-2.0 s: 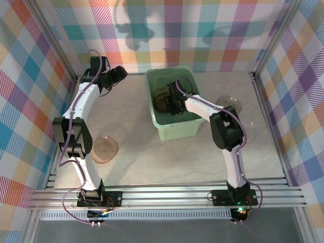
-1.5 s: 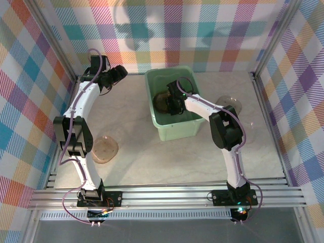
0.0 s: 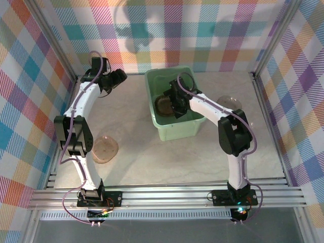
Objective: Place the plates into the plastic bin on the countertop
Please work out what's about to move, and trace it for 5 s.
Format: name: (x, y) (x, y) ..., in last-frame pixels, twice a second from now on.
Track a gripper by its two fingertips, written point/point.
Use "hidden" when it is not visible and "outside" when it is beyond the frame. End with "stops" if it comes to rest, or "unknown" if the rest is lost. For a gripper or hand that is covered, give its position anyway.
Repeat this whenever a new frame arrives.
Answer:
pink translucent plate: (104, 149) (104, 149) (104, 149) (104, 149) (104, 149) (104, 148) (104, 148) (103, 147) (104, 125) (109, 107) (116, 96)
robot's left gripper: (113, 85)/(123, 77) (100, 106)/(111, 97) (91, 140)/(104, 131) (105, 143)/(116, 135) (110, 142)/(119, 137) (112, 142)/(118, 139) (113, 141)/(116, 140) (114, 140)/(114, 140) (112, 116)/(112, 116) (108, 90)/(108, 90) (113, 79)/(113, 79)
robot's right gripper: (167, 97)/(175, 112) (168, 91)/(179, 104) (161, 88)/(173, 99) (164, 89)/(176, 100) (169, 90)/(181, 101) (170, 91)/(181, 103) (170, 91)/(181, 103) (169, 91)/(181, 102) (163, 84)/(175, 92) (145, 92)/(154, 87) (132, 103)/(139, 91)

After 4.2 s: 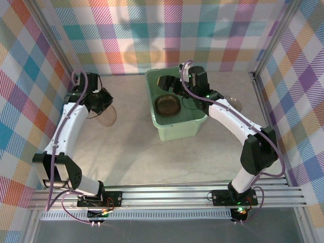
pink translucent plate: (105, 113) (112, 102) (119, 91) (124, 86) (126, 85) (126, 84) (127, 83) (127, 83) (137, 75) (168, 70) (168, 84)
robot's left gripper: (109, 102)/(109, 102) (109, 84)/(109, 84) (117, 77)/(117, 77) (120, 74)/(120, 74) (122, 73)/(122, 73) (122, 73)/(122, 73) (122, 72)/(122, 72) (120, 73)/(124, 59) (109, 65)/(116, 51) (108, 66)/(117, 55) (118, 75)/(126, 65)
robot's right gripper: (159, 81)/(170, 84) (136, 101)/(143, 92) (131, 98)/(138, 88) (133, 93)/(141, 86) (138, 89)/(143, 86) (137, 87)/(140, 86) (137, 85)/(137, 85) (137, 82)/(137, 82) (151, 79)/(151, 79) (178, 82)/(178, 82) (182, 97)/(182, 97)

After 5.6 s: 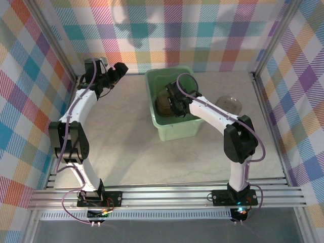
brown translucent plate: (167, 105) (167, 105) (167, 105) (167, 106) (168, 107) (169, 109) (170, 109) stops
pink translucent plate: (168, 101) (167, 102) (167, 103) (167, 105) (168, 106) (169, 107) (170, 108) stops
robot's left gripper: (118, 78)/(126, 69) (119, 75)/(127, 66) (119, 76)/(127, 67) (119, 80)/(128, 71) (119, 80)/(128, 71) (120, 79)/(128, 70) (123, 77)/(131, 68) (123, 75)/(131, 66) (123, 72)/(132, 64) (126, 72)/(135, 64) (138, 79)/(148, 73)
robot's right gripper: (176, 105)/(176, 105) (174, 104)/(174, 104) (172, 109)/(172, 109) (170, 111)/(170, 111) (172, 112)/(172, 112) (174, 111)/(176, 117) (175, 104)/(179, 115) (173, 90)/(178, 102) (168, 83)/(176, 93) (174, 68)/(183, 75) (215, 74)/(225, 83)

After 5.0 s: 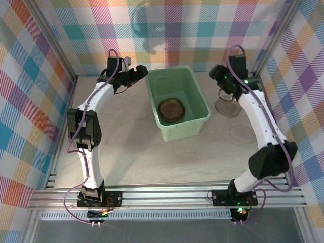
clear plate: (244, 132) (244, 132) (244, 132) (244, 132) (243, 132) (239, 131) (237, 130) (236, 129) (237, 127) (231, 125) (227, 108)
robot's left gripper: (138, 79)/(148, 73) (141, 75)/(151, 70) (139, 82)/(149, 76) (137, 84)/(149, 79) (137, 86)/(148, 81) (137, 89)/(149, 84) (137, 87)/(148, 83) (137, 86)/(148, 82) (137, 85)/(148, 81) stops
robot's right gripper: (214, 73)/(224, 82) (243, 118)/(252, 129) (250, 126)/(258, 137) (250, 129)/(259, 137) (249, 131)/(256, 138) (246, 134)/(251, 138) (245, 136)/(247, 139) (246, 137)/(246, 137) (248, 135)/(248, 135) (238, 140)/(238, 140) (238, 122)/(238, 122)

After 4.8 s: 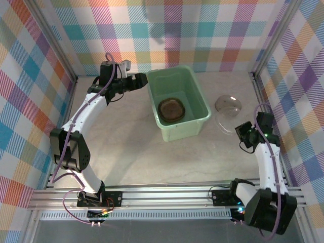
clear plate: (229, 120) (224, 90) (192, 88) (174, 84) (171, 91) (171, 99) (170, 106) (170, 108) stops
robot's left gripper: (136, 83)/(148, 80) (136, 82)/(148, 78) (137, 77)/(148, 73) (132, 76)/(143, 71) (124, 75)/(134, 69) (124, 75)/(134, 69) (124, 78)/(135, 72) stops
robot's right gripper: (239, 132)/(239, 132) (230, 104)/(230, 104) (194, 96)/(194, 96) (182, 94)/(182, 94) (179, 100)/(179, 100) (176, 107)/(176, 107) (175, 113)/(175, 113) (175, 112)/(175, 112) (176, 107)/(176, 107) (177, 115)/(177, 115) (177, 116)/(177, 117)

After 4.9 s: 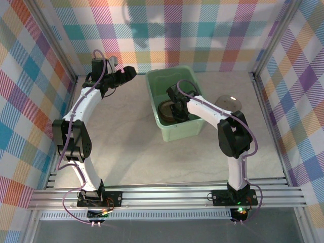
gray translucent plate: (228, 106) (228, 106) (228, 106) (228, 106) (228, 106) (228, 106) (228, 106) (228, 105) (228, 104) (228, 101) (229, 89)
robot's left gripper: (124, 78)/(135, 72) (124, 79)/(135, 73) (125, 79)/(135, 73) (125, 77)/(135, 71) (126, 73)/(136, 66) (131, 73)/(141, 67) (136, 79)/(147, 73) (135, 81)/(146, 75) (135, 78)/(146, 72) (135, 77)/(146, 71) (131, 73)/(142, 66)
robot's right gripper: (177, 116)/(177, 117) (176, 113)/(180, 121) (173, 103)/(182, 118) (172, 79)/(183, 92) (212, 75)/(223, 85) (234, 100)/(242, 107) (239, 108)/(246, 114) (238, 109)/(243, 113) (237, 111)/(240, 113) (239, 109)/(239, 109) (240, 96)/(240, 96)

